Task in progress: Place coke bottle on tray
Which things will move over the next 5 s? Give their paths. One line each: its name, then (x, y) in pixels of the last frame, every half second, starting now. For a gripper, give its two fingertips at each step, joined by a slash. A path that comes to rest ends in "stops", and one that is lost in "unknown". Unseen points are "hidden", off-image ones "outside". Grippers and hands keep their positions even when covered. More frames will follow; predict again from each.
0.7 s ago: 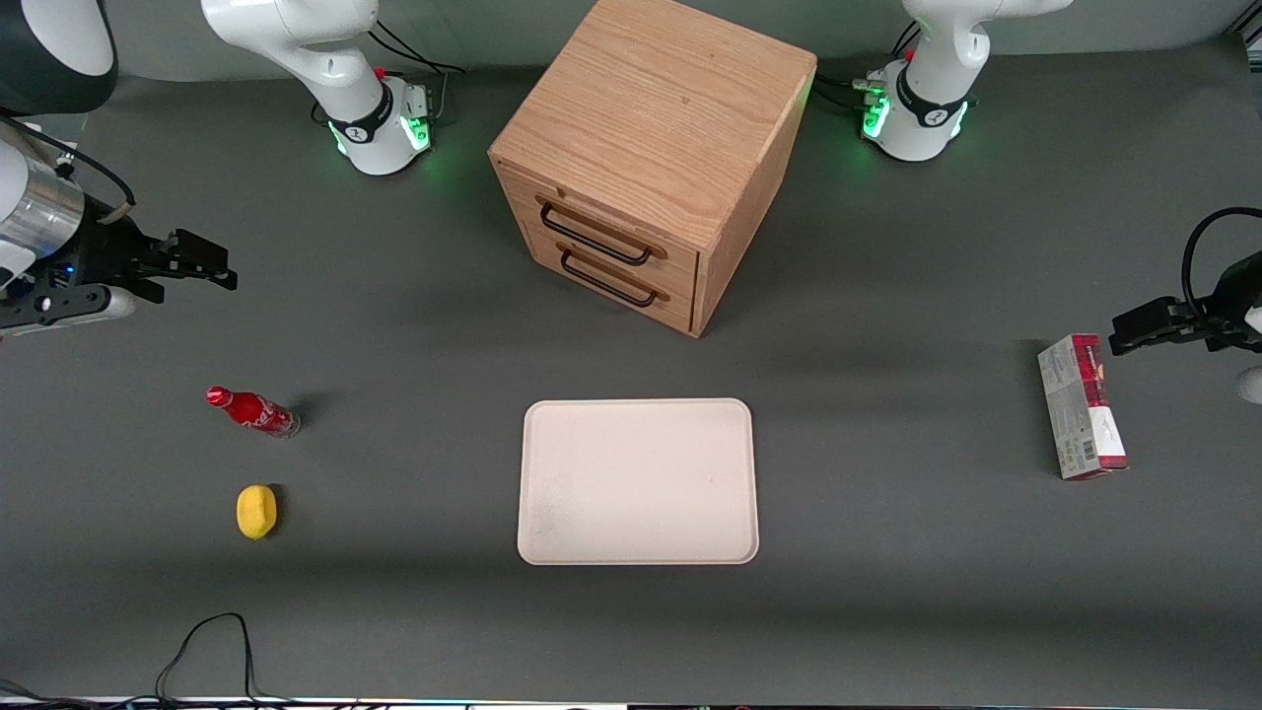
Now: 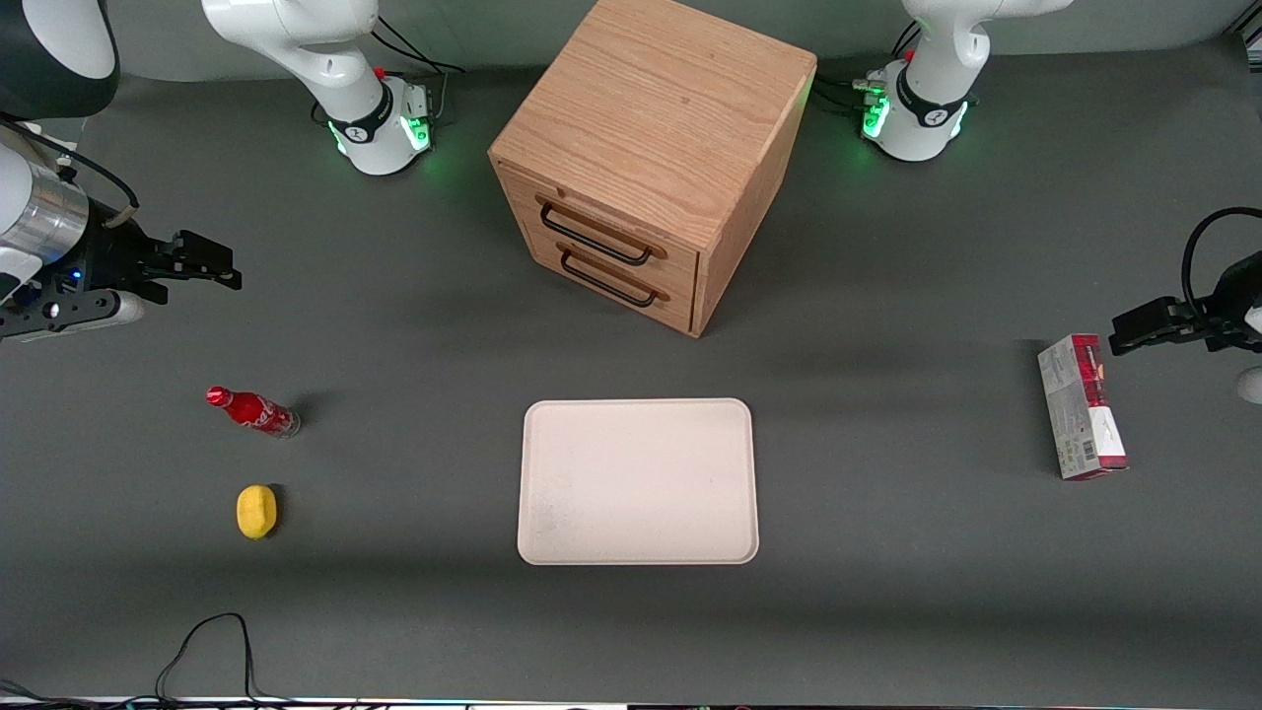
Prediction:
red coke bottle: (258, 412) (258, 412) (258, 412) (258, 412) (258, 412) (258, 412) (258, 412) (258, 412) (259, 411) (247, 398) (204, 371)
gripper: (170, 297)/(238, 283) (160, 294)/(230, 281) (42, 314)/(115, 299) (31, 345)/(105, 328) (98, 377)/(163, 362) (165, 407)/(222, 395) (192, 409)/(247, 396) (195, 408)/(247, 397) (217, 406)/(235, 402) (207, 396)/(226, 391) (118, 349)/(141, 343)

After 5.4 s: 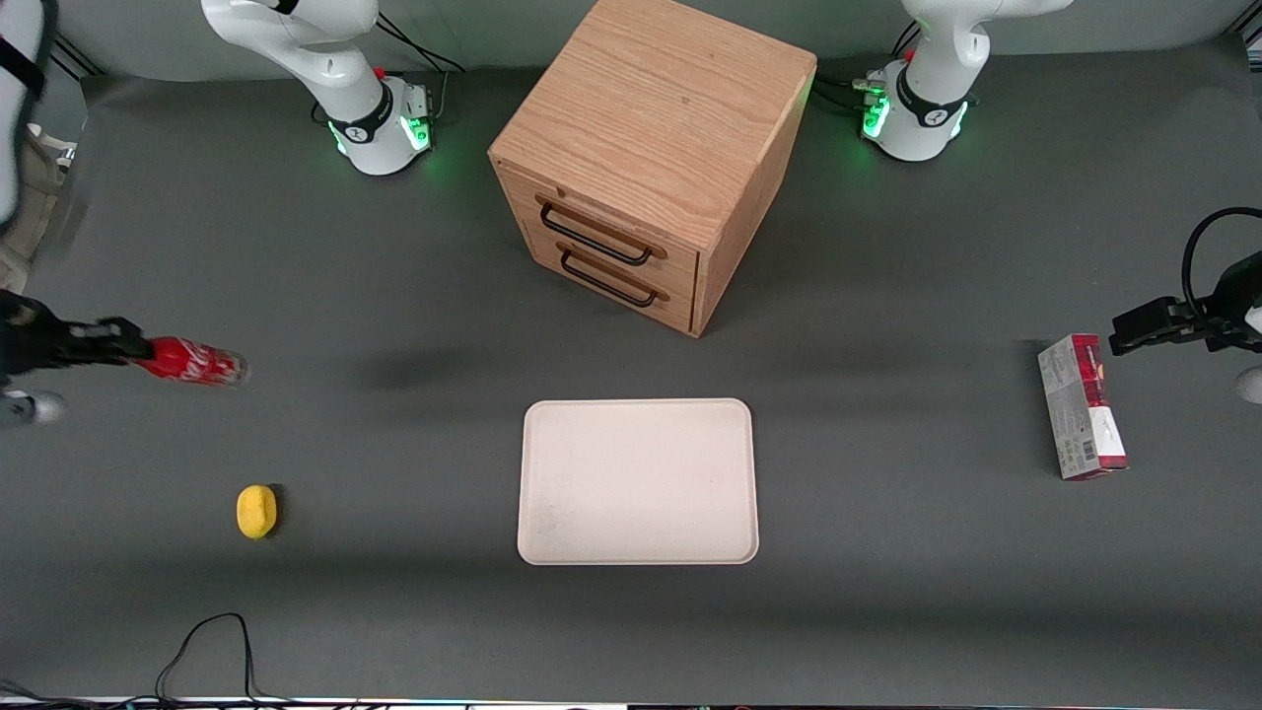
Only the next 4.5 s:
red coke bottle: (193, 361) (394, 460) (467, 487) (533, 510) stops
gripper: (136, 360)/(160, 356) (357, 456)/(379, 460) (473, 486)/(493, 492) (504, 494)/(523, 500) (502, 495)/(524, 502) (485, 488)/(540, 509) (438, 474)/(498, 494) (267, 393)/(334, 392) (211, 306)/(278, 295) (190, 298)/(258, 283)

